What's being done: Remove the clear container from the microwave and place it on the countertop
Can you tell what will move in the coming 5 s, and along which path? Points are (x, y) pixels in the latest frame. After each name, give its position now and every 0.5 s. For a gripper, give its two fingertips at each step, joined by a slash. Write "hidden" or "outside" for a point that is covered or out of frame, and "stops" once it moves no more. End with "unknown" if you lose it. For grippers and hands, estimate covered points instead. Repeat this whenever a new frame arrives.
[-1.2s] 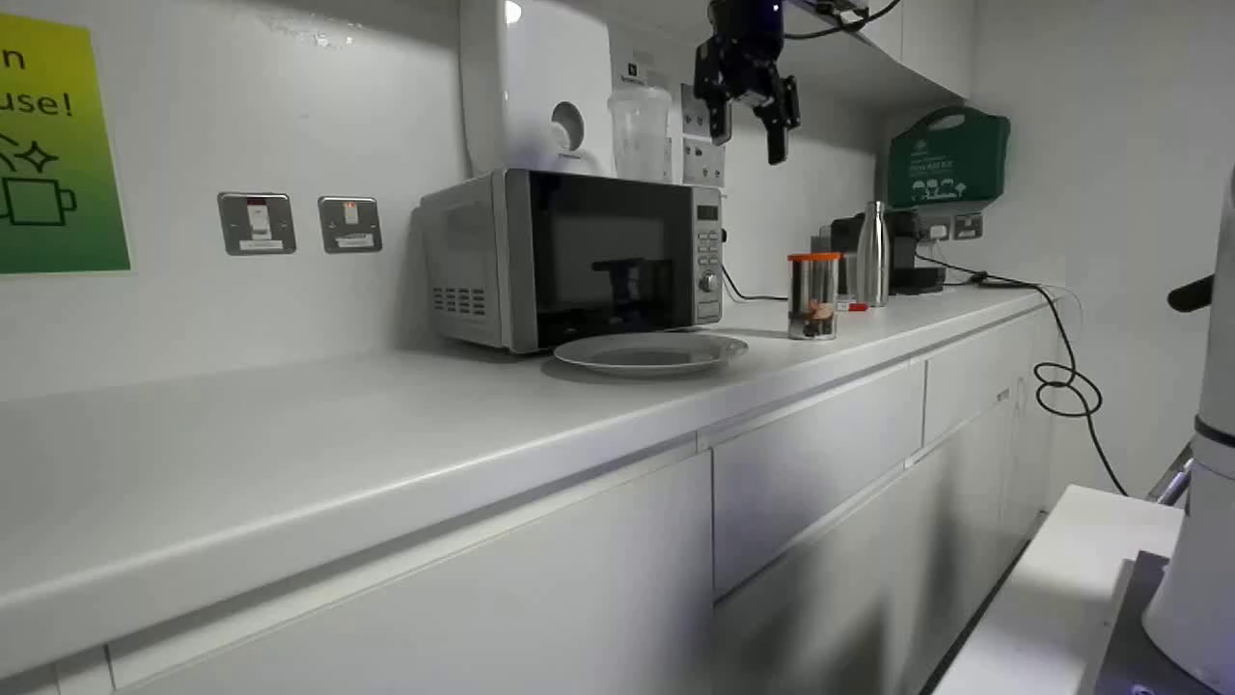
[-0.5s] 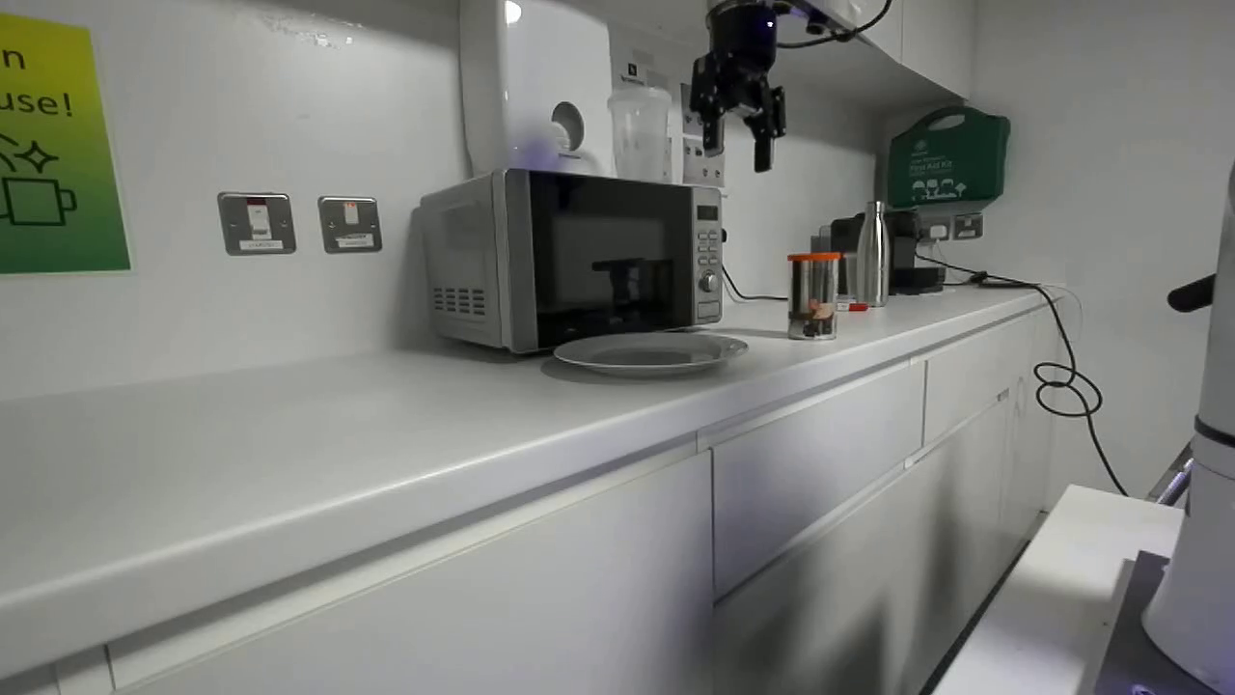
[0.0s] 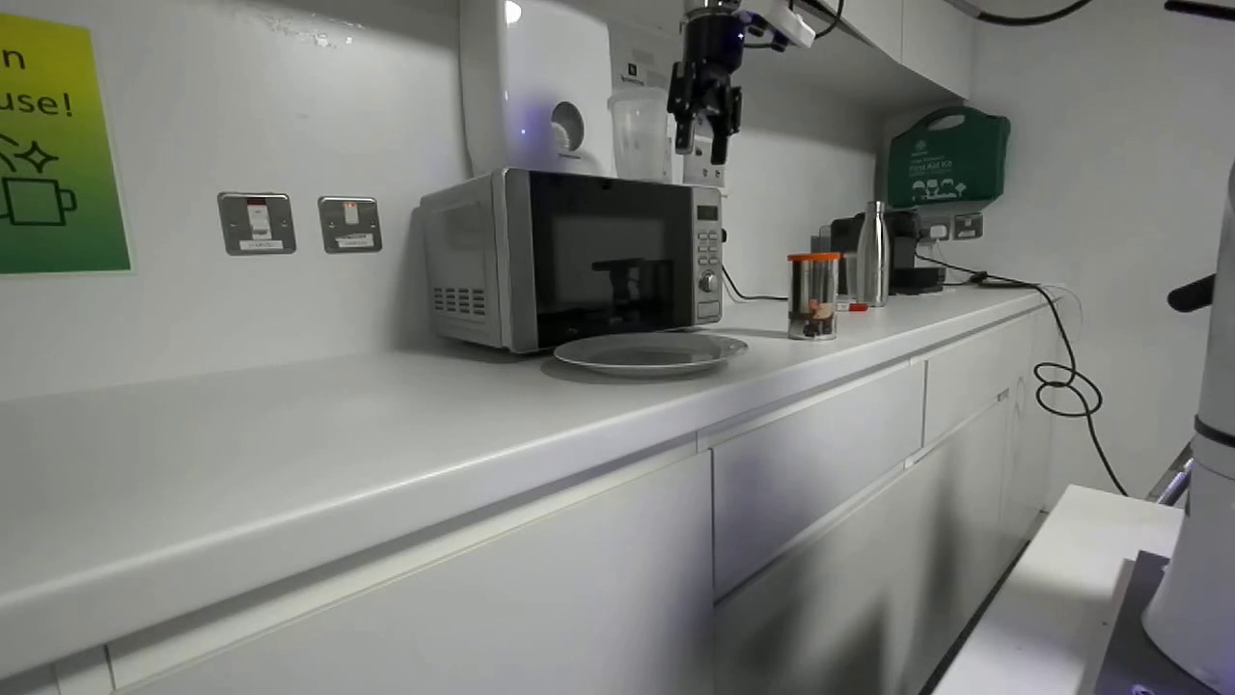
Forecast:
clear plastic container: (641, 137) (641, 137) (639, 137) (637, 136) (638, 135) (640, 135) (643, 135) (656, 123) (670, 110) (703, 148) (736, 187)
gripper: (718, 166)/(686, 157) (689, 125)/(664, 119) (665, 94)/(641, 88) (650, 89)/(627, 86) (641, 88)/(618, 89) (638, 116)/(615, 118) (633, 137)/(621, 139) (629, 138)/(628, 138) (656, 118)/(655, 117) (694, 95)/(693, 95) (723, 161)/(721, 161)

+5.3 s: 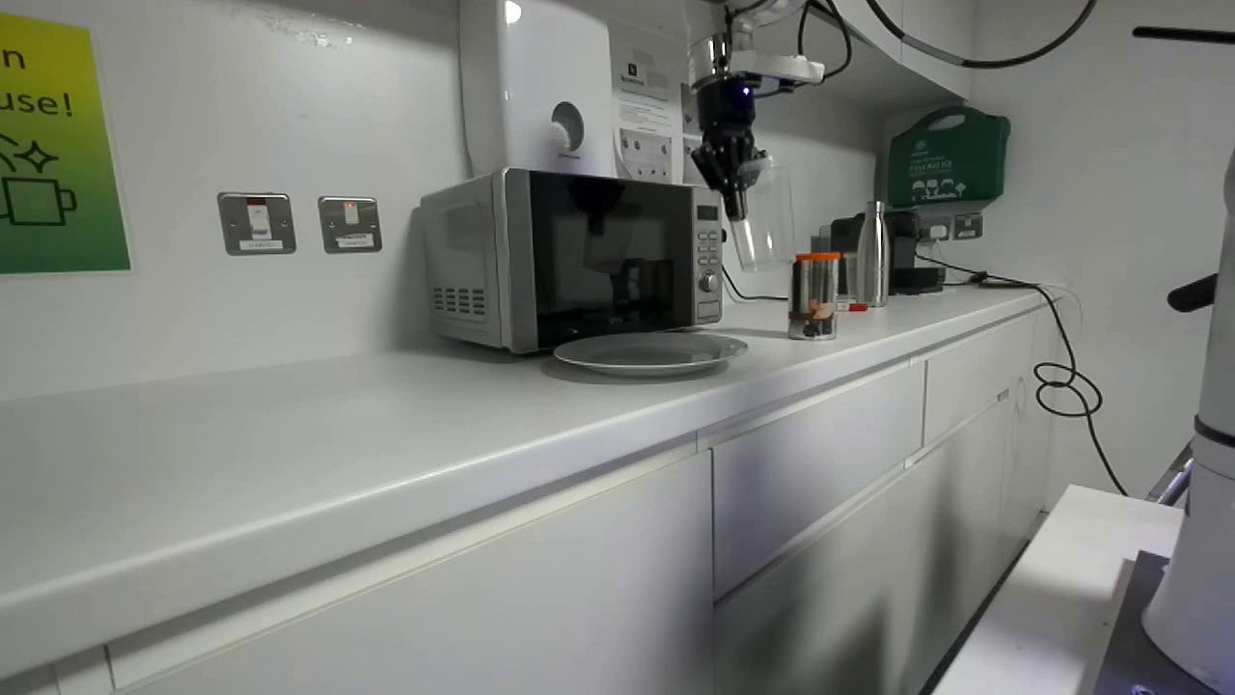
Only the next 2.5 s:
clear plastic container: (758, 212) (763, 256) (767, 299) stops
gripper: (738, 220)/(736, 220) (747, 287)/(745, 287) (743, 302)/(741, 303) (751, 302)/(737, 305) (768, 295)/(729, 303) (772, 241)/(724, 249)

